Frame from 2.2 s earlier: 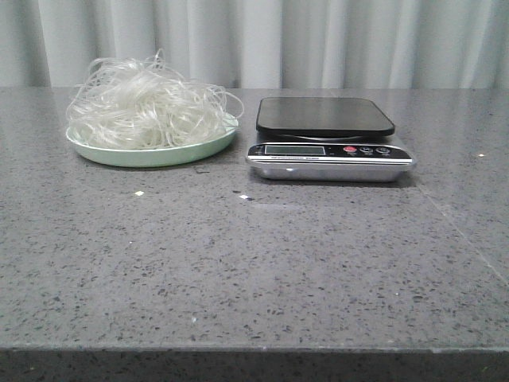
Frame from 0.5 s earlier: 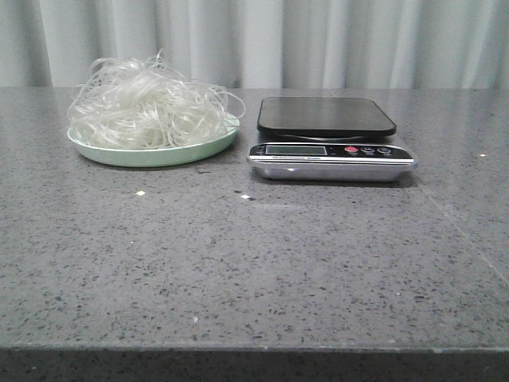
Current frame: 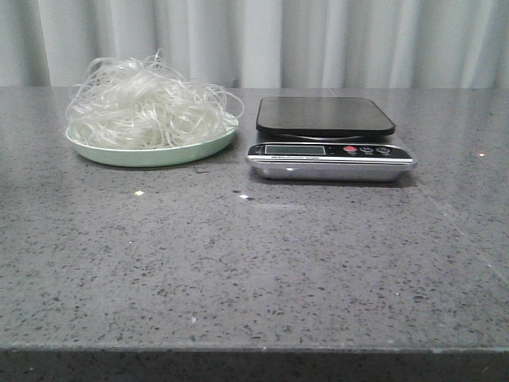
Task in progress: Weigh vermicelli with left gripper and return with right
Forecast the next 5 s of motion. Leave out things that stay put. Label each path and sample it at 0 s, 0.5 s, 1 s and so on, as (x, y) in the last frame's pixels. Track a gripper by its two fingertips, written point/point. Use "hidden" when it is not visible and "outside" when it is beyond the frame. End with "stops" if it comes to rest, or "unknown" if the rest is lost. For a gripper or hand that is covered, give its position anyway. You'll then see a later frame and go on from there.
white vermicelli bundle: (150, 108) (150, 108) (150, 109) (150, 112) (151, 95) (169, 23) (276, 7) (324, 67) (329, 87) stops
left gripper: outside outside (96, 44)/(155, 49) (117, 77)/(152, 80) (130, 74)/(152, 75) outside outside (307, 50)/(330, 50) (312, 60)/(335, 62) outside outside

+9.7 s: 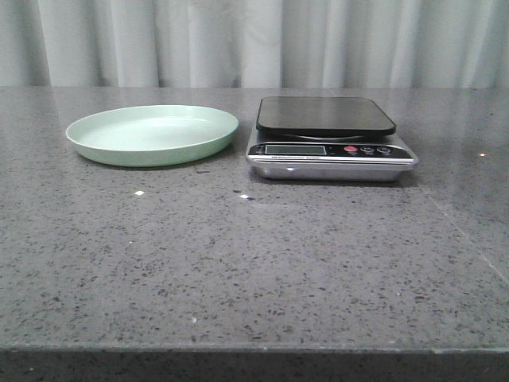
right gripper: outside (150, 77)/(172, 64) (152, 81)/(174, 68) (148, 81)/(181, 68) (171, 22)/(218, 14) outside outside outside outside outside outside

